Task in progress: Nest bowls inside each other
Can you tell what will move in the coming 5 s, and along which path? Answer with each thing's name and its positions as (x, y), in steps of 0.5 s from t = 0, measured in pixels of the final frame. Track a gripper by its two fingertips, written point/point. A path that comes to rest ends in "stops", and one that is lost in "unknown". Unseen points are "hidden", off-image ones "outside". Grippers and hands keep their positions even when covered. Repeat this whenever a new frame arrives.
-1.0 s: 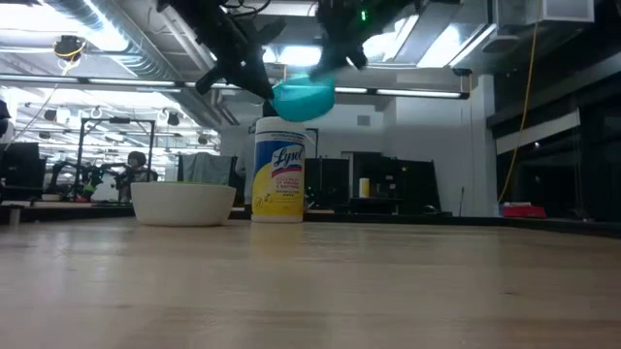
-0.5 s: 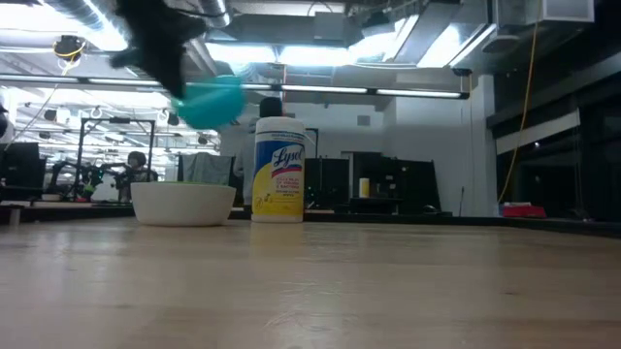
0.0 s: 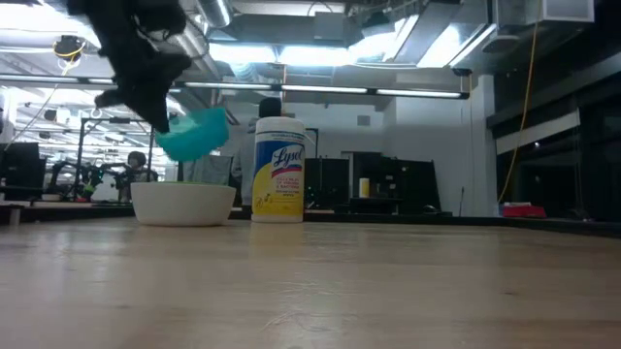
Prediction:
teal bowl: (192, 135) (180, 172) (191, 177) (198, 180) (198, 180) (189, 180) (182, 182) (180, 193) stops
robot's left gripper: (166, 131)/(166, 131) (156, 169)/(156, 169) (178, 166)/(184, 164) (168, 158)/(175, 154) (184, 166)/(190, 162) (183, 174)/(184, 174) (173, 168)/(175, 167) (182, 164)/(185, 162) (189, 29)/(189, 27) (175, 17)/(174, 13) (169, 75)/(168, 74)
robot's right gripper: outside outside outside outside outside outside outside outside outside (462, 31)/(453, 49) (479, 72)/(467, 82)

